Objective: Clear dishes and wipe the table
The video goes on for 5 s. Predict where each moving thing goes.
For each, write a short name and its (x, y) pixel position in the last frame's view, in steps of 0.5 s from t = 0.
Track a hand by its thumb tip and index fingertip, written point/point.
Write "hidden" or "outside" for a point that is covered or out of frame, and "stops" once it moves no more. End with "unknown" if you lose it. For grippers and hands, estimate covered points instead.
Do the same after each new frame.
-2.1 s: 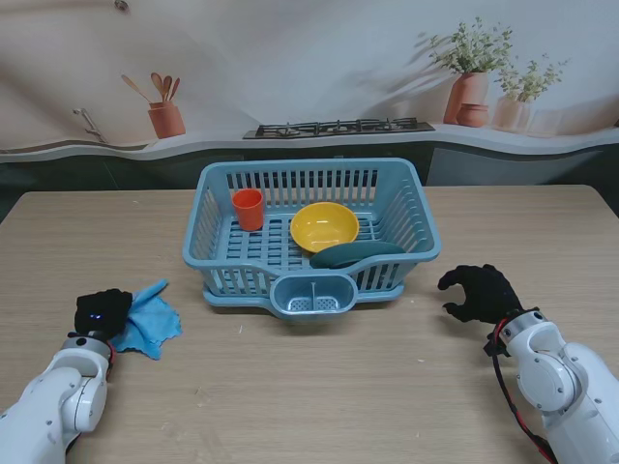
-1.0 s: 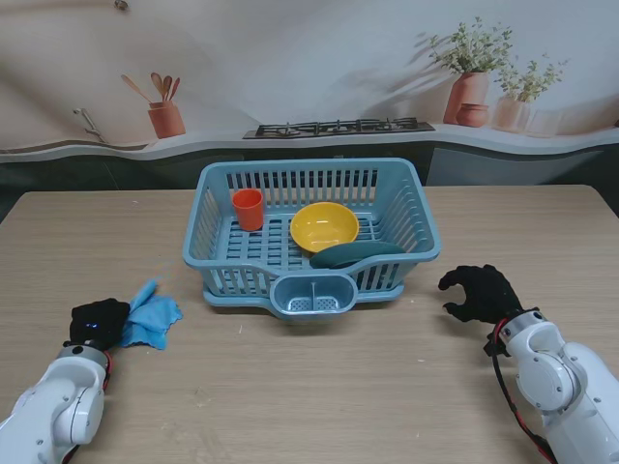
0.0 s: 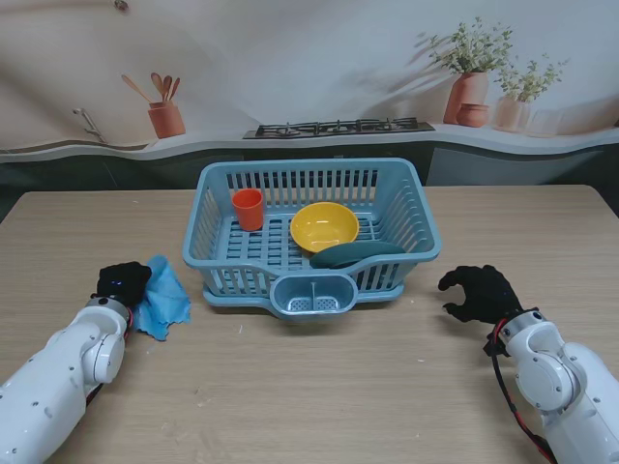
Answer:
blue cloth: (158, 299) (152, 310) (145, 322) (148, 311) (147, 310) (142, 327) (139, 332) (145, 317) (153, 298) (156, 294) (155, 293)
left hand: (144, 282)/(148, 272) (134, 304)/(138, 293) (123, 327)/(127, 315) (131, 304)/(134, 293) (132, 298)/(136, 287) (124, 320)/(128, 309) (122, 327)/(125, 316) (129, 306)/(133, 294) (139, 281)/(144, 267) (143, 272)/(151, 251) (139, 266)/(150, 241)

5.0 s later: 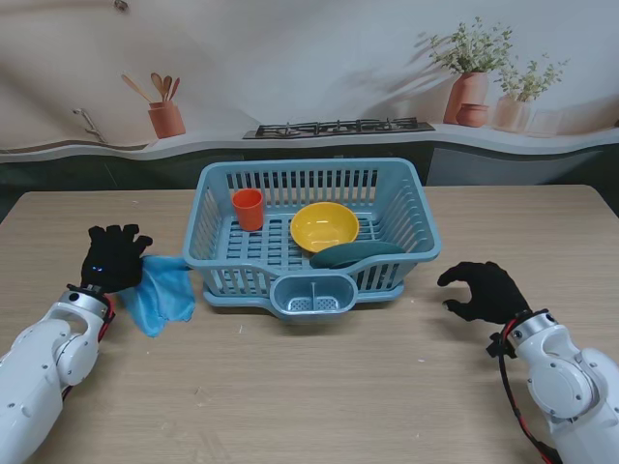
left hand: (139, 266)/(150, 241) (139, 275)/(146, 250) (144, 300)/(148, 281) (159, 319)/(158, 302) (169, 331)/(169, 316) (181, 334)/(182, 318) (182, 337)/(185, 318) stops
right hand: (443, 303)/(438, 284) (443, 303)/(438, 285) (443, 306)/(438, 287) (442, 313)/(439, 293) (442, 322)/(440, 298) (434, 338)/(432, 306) (433, 342)/(431, 306) (433, 346)/(429, 307) (431, 349)/(427, 308) (431, 353)/(426, 311) (428, 360)/(422, 318)

